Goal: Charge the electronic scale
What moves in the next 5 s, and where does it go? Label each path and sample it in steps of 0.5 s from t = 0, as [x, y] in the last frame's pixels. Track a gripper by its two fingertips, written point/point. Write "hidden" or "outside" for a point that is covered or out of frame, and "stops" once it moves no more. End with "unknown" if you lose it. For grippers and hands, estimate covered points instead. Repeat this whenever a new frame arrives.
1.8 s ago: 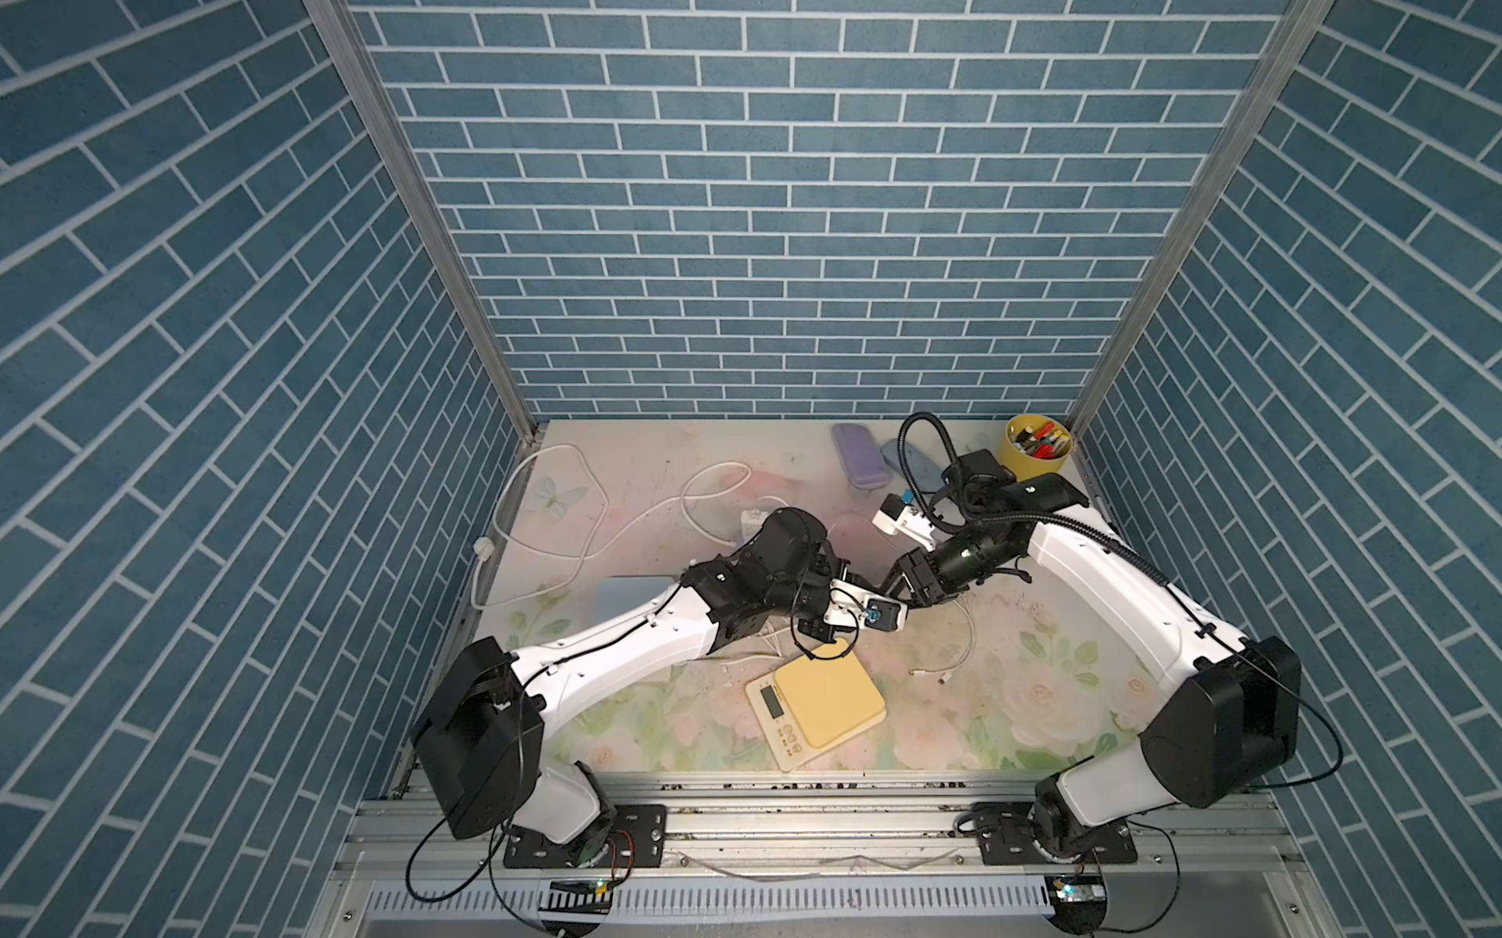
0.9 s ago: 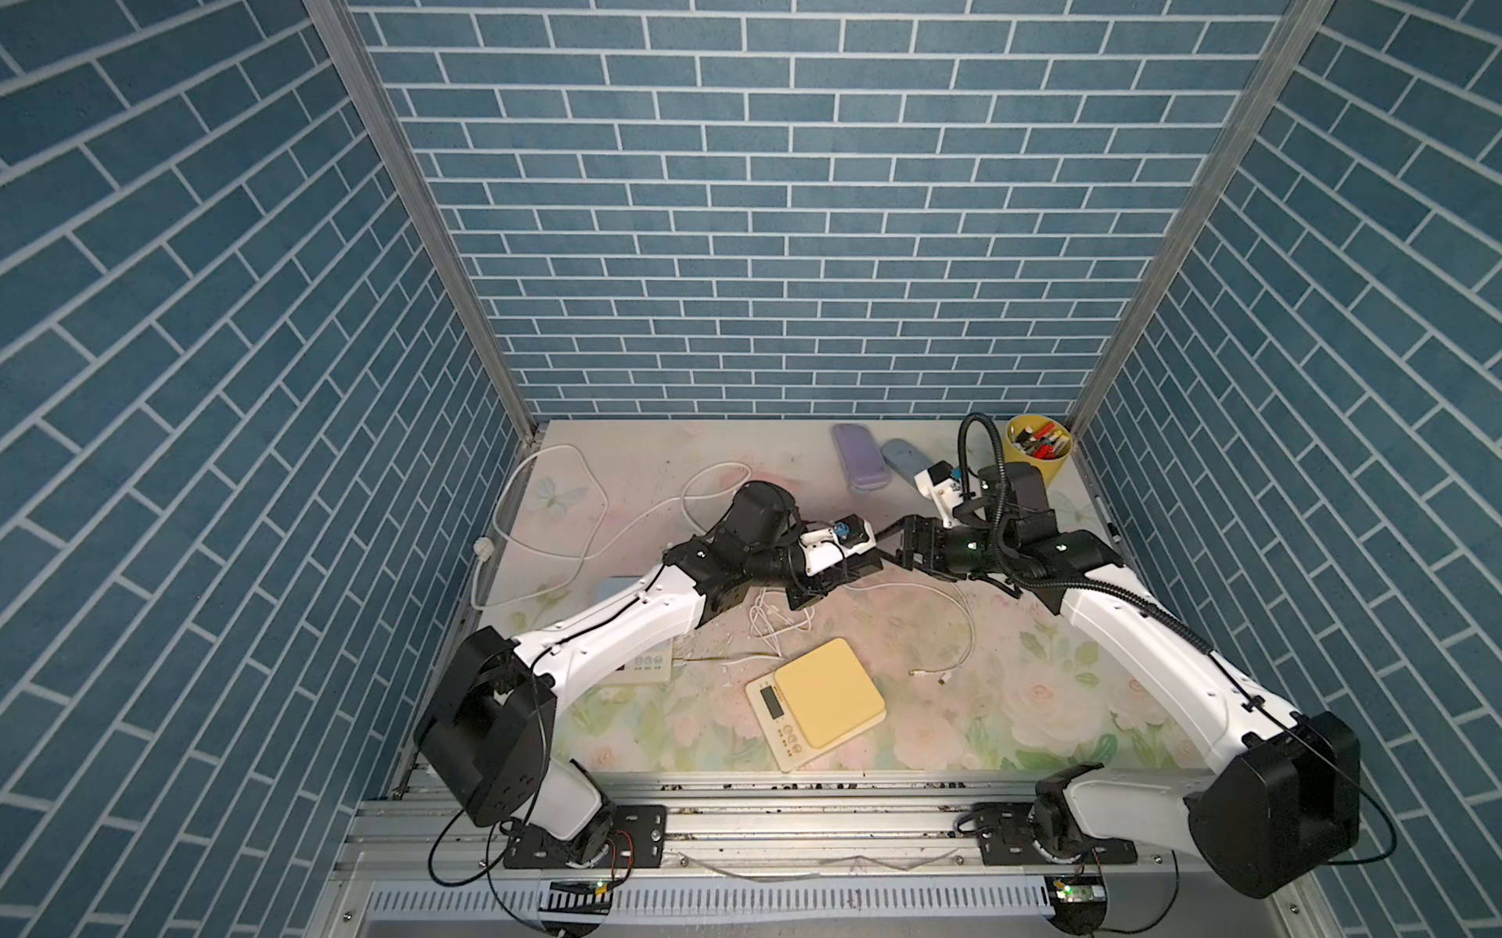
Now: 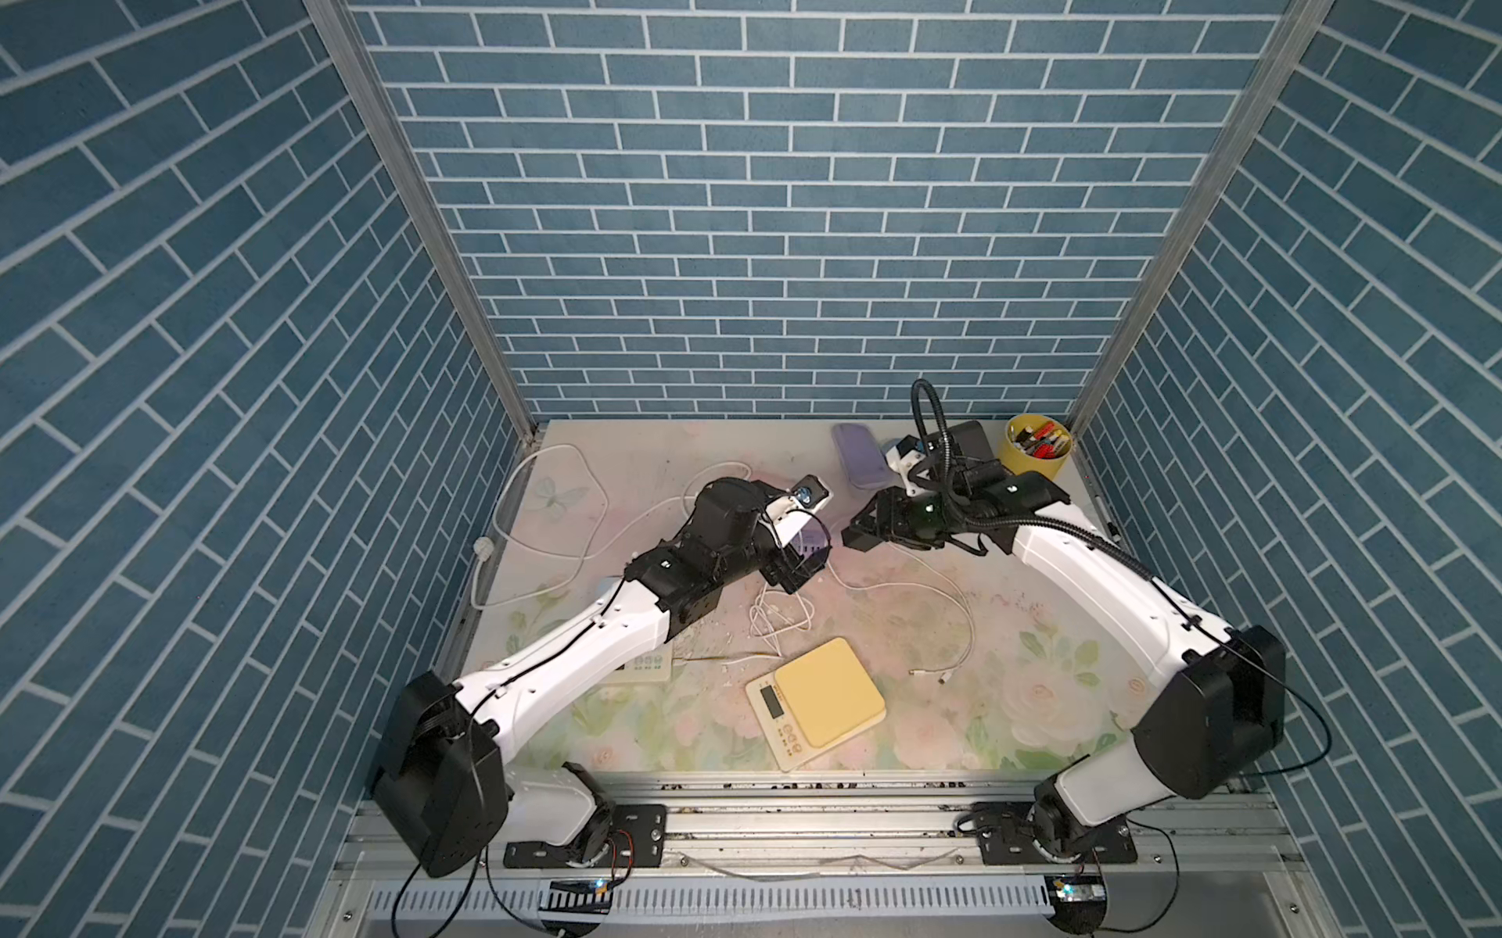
black charger plug: [859, 535] [829, 525] [807, 518] [798, 521] [791, 523] [784, 523] stops
robot's left gripper: [786, 496]/[827, 547] [662, 499]/[727, 524] [651, 521]/[716, 543] [653, 528]/[716, 548] [660, 531]/[722, 551] [663, 536]/[725, 556] stops
robot's right gripper: [853, 526]/[875, 532] [818, 517]/[843, 518] [794, 511]/[818, 511] [783, 517]/[807, 518] [780, 516]/[804, 518] [771, 516]/[795, 519] [771, 517]/[795, 520] [768, 518]/[793, 521] [768, 522]/[793, 523] [764, 528]/[789, 526] [761, 538]/[787, 534]

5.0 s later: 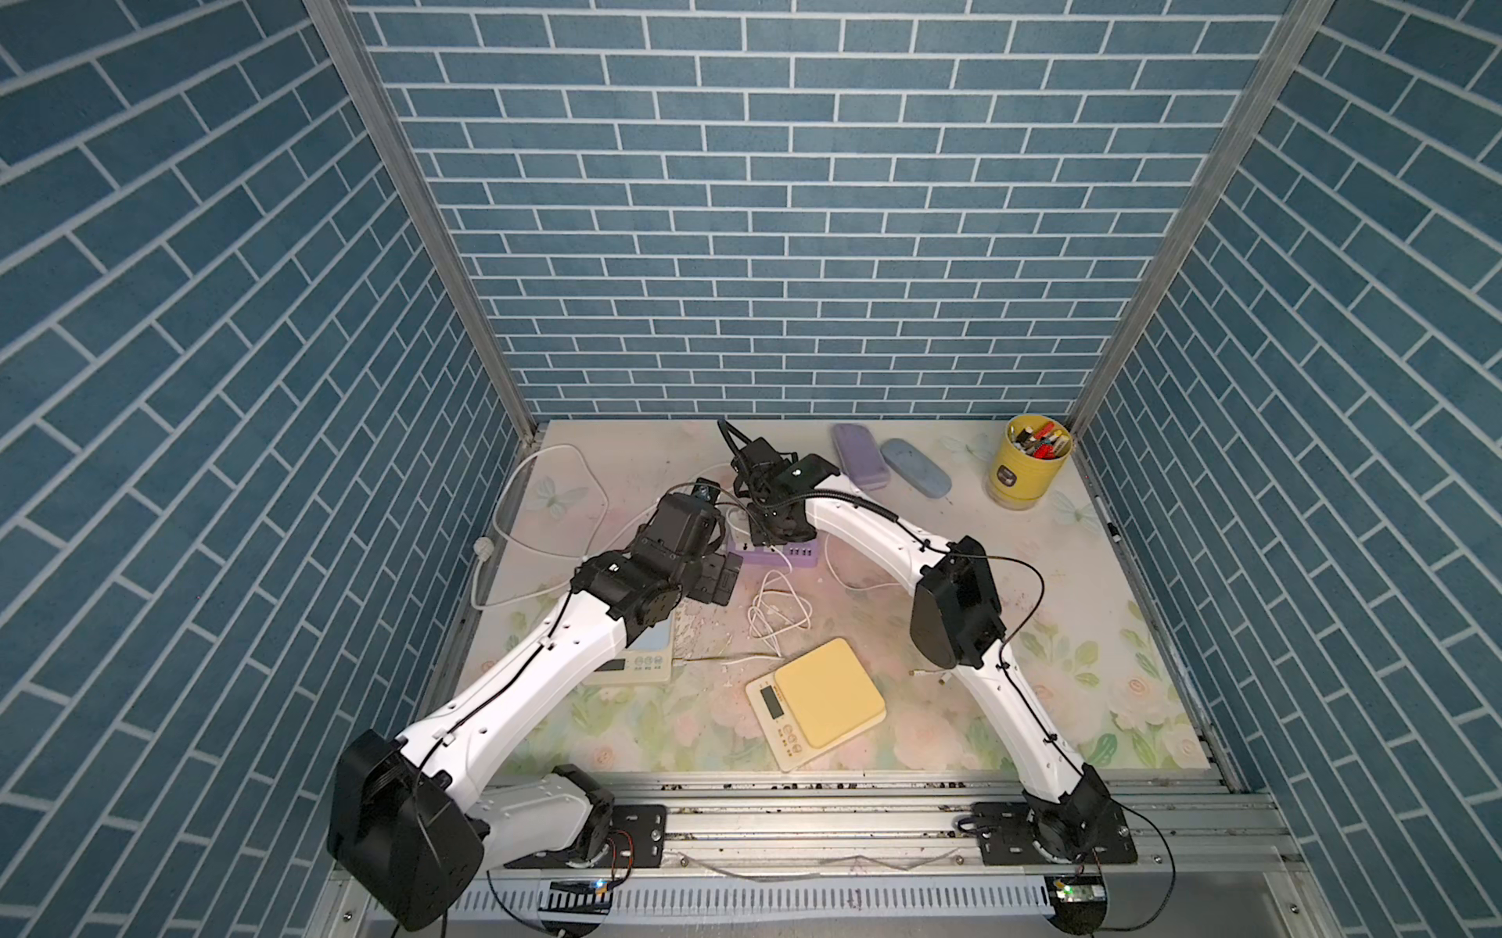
robot's left gripper: [665, 544]/[726, 564] [665, 545]/[725, 565] [662, 545]/[723, 565] [661, 543]/[722, 564] [687, 542]/[732, 562] [807, 547]/[832, 572] [898, 638]/[906, 670] [917, 650]/[922, 670] [914, 652]/[920, 675] [921, 655]/[928, 676] [919, 675]/[920, 677]
robot's right gripper: [761, 538]/[787, 534] [762, 538]/[789, 535] [768, 538]/[806, 534] [777, 516]/[816, 511] [825, 505]/[857, 502] [934, 595]/[963, 598] [983, 651]/[1009, 663] [993, 645]/[1017, 660] [989, 643]/[1013, 657] [982, 636]/[1004, 650] [983, 631]/[1001, 643]

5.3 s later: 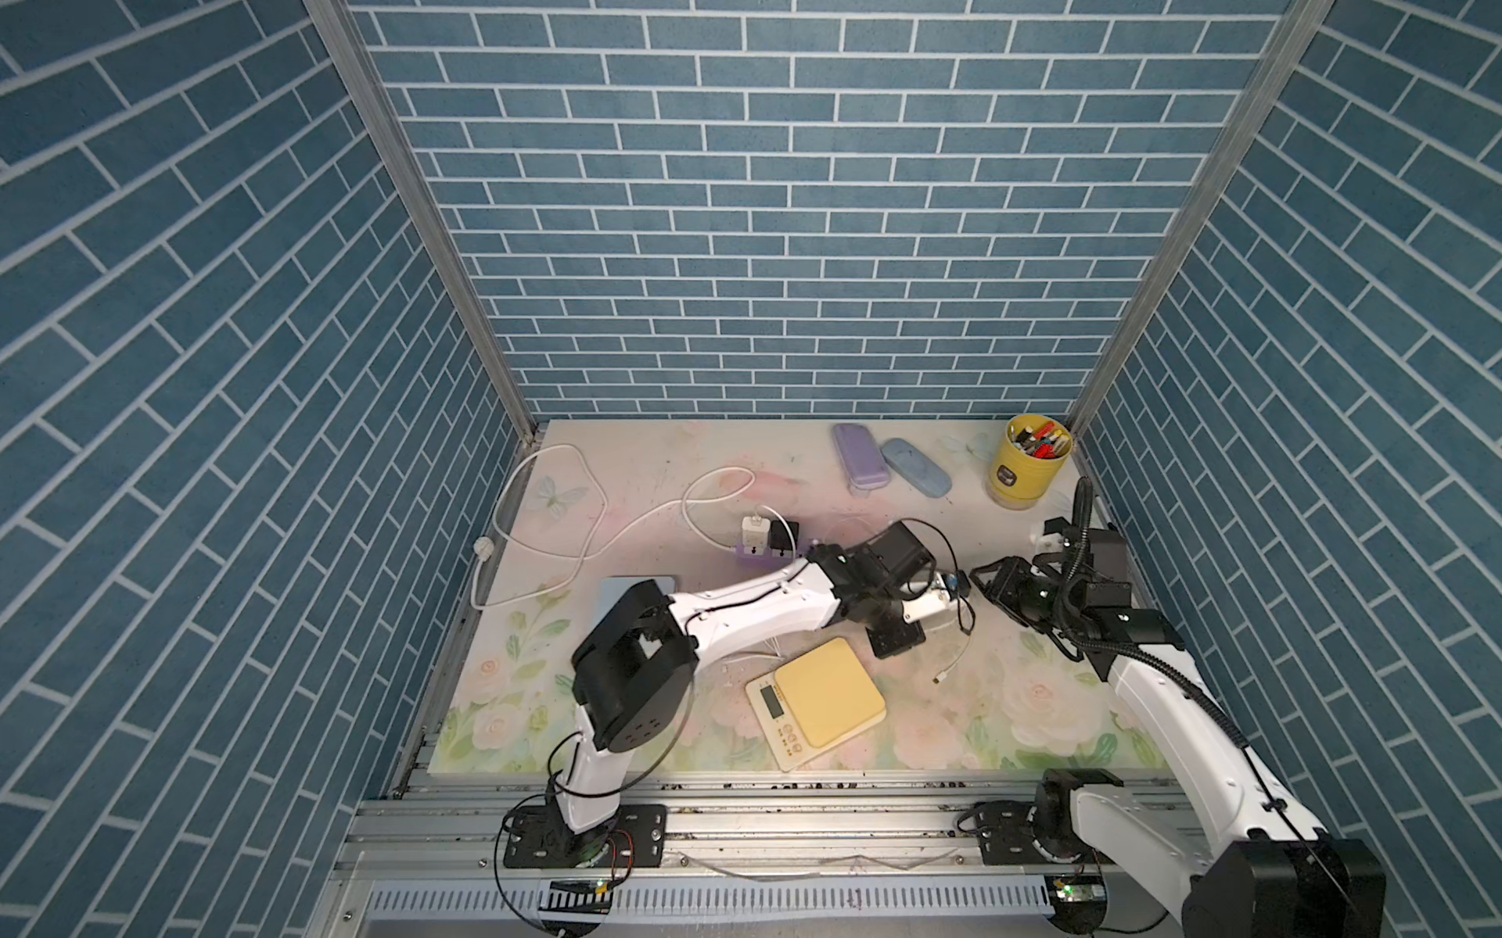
robot's left gripper: [911, 633]/[912, 636] [900, 600]/[901, 602] [873, 579]/[887, 605] [882, 570]/[891, 587] [891, 586]/[892, 587] [889, 578]/[889, 579] [886, 578]/[886, 579] [875, 573]/[875, 574] stops
robot's right gripper: [973, 574]/[987, 585] [909, 566]/[922, 578] [905, 556]/[905, 556] [904, 551]/[905, 551] [905, 551]/[906, 552] [897, 539]/[908, 552] [886, 554]/[892, 560] [884, 567]/[888, 570] [880, 560]/[891, 569] [880, 556]/[890, 565] [879, 554]/[879, 555]

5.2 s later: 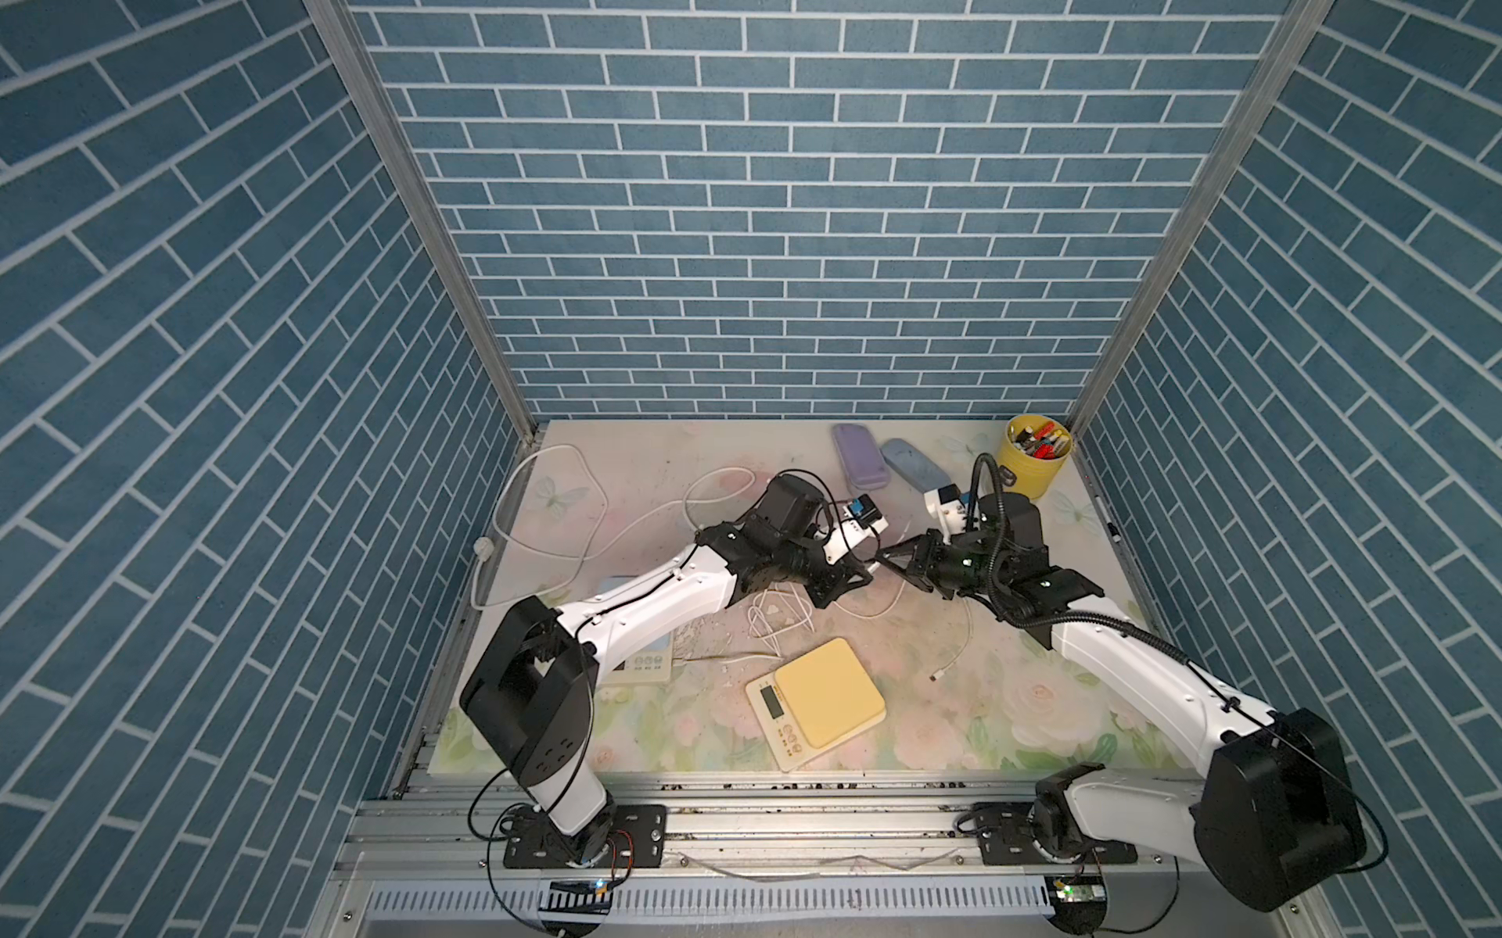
white charging cable: [892, 589] [887, 582] [885, 573] [875, 561] [867, 554] stops
robot's left gripper: [862, 569]/[868, 579] [796, 515]/[819, 533] [707, 510]/[734, 508] [710, 515]/[734, 509] [716, 519]/[738, 511] [725, 528]/[747, 521] stops
robot's right gripper: [877, 555]/[878, 556] [867, 528]/[868, 529] [819, 493]/[821, 493] [782, 486]/[783, 486] [762, 492]/[763, 492] [776, 494]/[777, 494] [814, 517]/[815, 517] [803, 507]/[805, 508] [791, 510]/[793, 510] stops

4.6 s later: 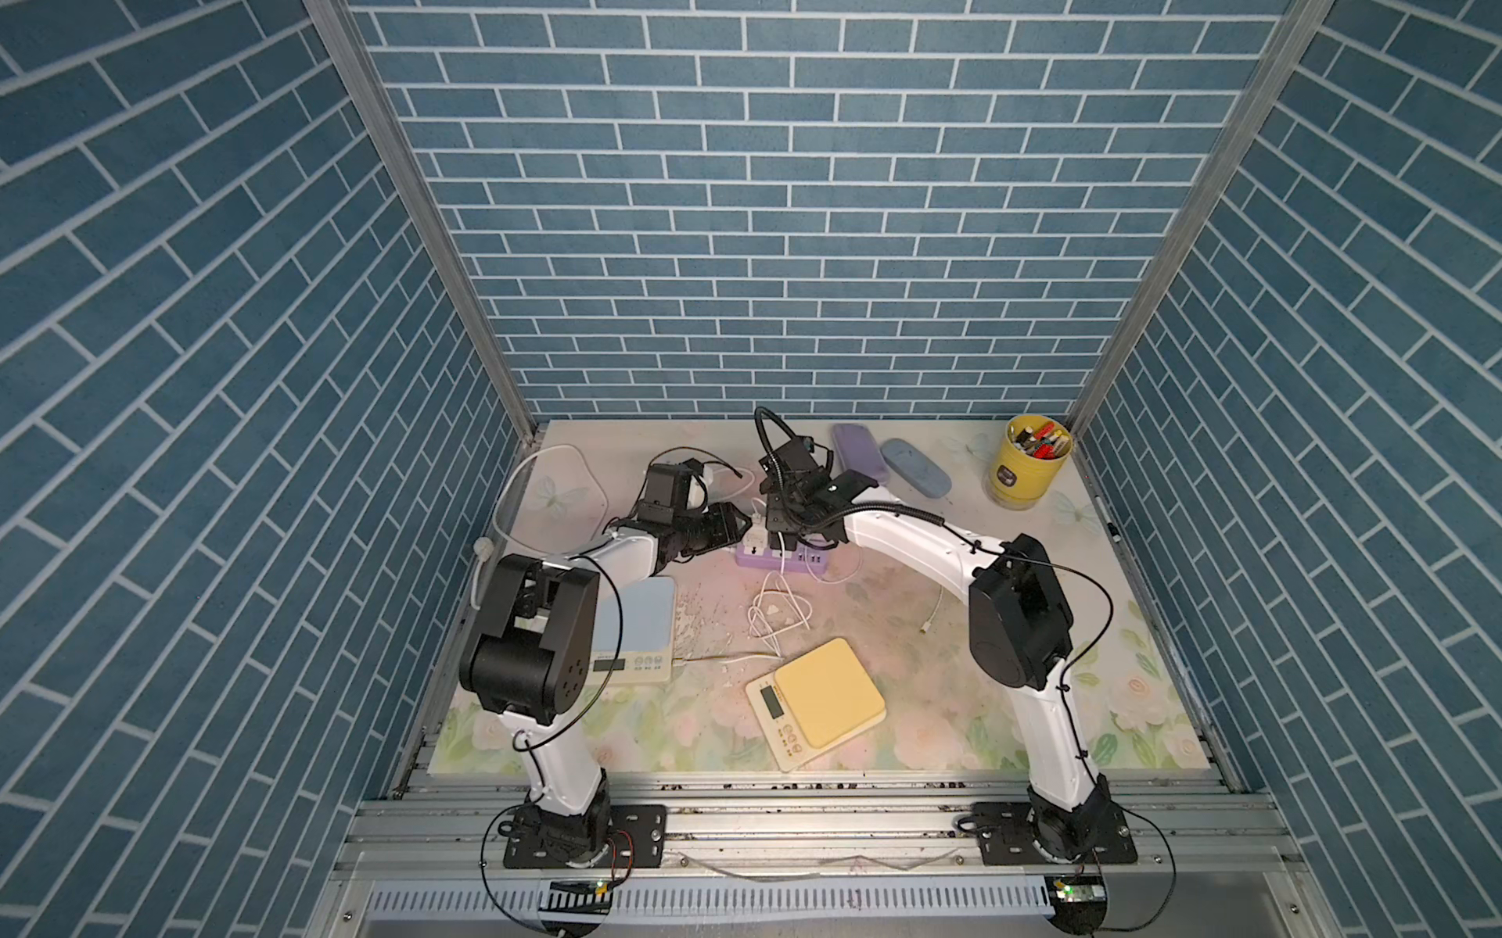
robot's left gripper: [729, 530]/[750, 522] [729, 530]/[751, 522] [730, 530]/[752, 523] [730, 531]/[752, 524] [731, 531]/[752, 524] [731, 531]/[752, 524] [731, 532]/[752, 524] [733, 536]/[754, 528] [715, 519]/[745, 515] [749, 564]/[785, 586] [842, 687]/[858, 734]
robot's right gripper: [785, 510]/[786, 511] [785, 509]/[786, 509] [783, 509]/[784, 509] [783, 513]/[784, 513] [782, 514]/[783, 514] [782, 517]/[784, 516] [782, 524]/[784, 524] [782, 527]/[783, 527] [807, 560]/[835, 558] [893, 558]/[925, 562] [949, 626]/[982, 637]

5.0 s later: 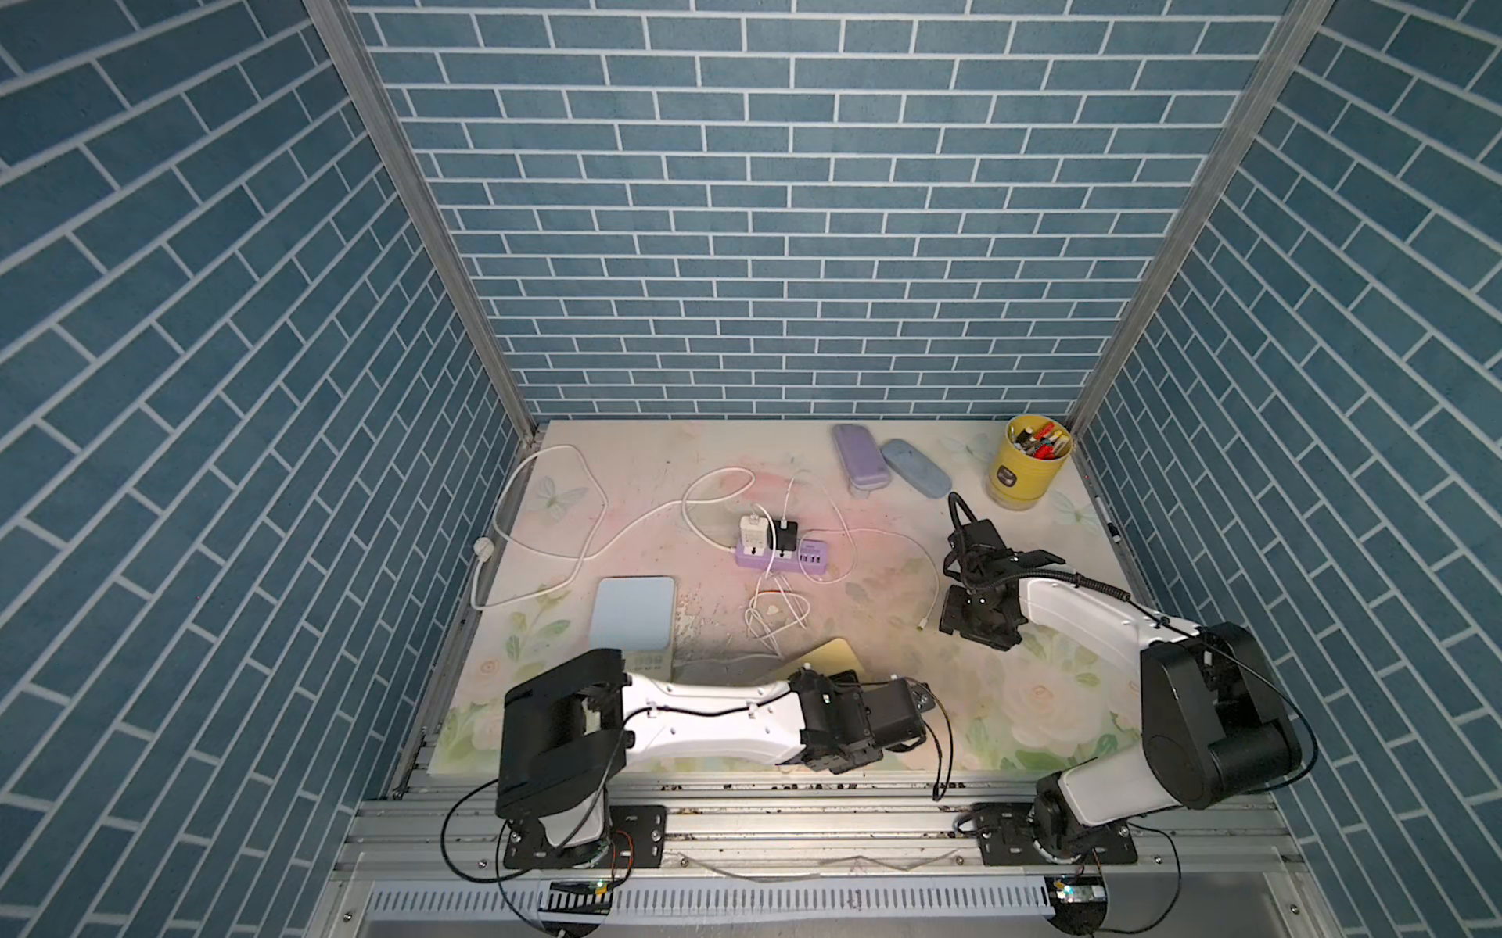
yellow electronic scale: [817, 701] [811, 683] [807, 668] stops
robot's left gripper: [842, 687]/[858, 734] [851, 644]/[868, 687] [845, 583]/[872, 617] [875, 567]/[908, 595] [893, 577]/[919, 591] [907, 586]/[921, 592] [902, 586]/[904, 587] [847, 571]/[849, 572] [837, 594]/[839, 595] [833, 604]/[835, 605] [829, 609]/[833, 613]
robot's right gripper: [949, 626]/[982, 637] [934, 600]/[963, 610] [936, 604]/[937, 604] [930, 581]/[930, 581] [928, 576]/[929, 576] [923, 573]/[923, 573] [922, 563]/[929, 569] [888, 585]/[904, 571] [859, 614]/[864, 591] [847, 611]/[850, 593] [837, 607]/[837, 606]

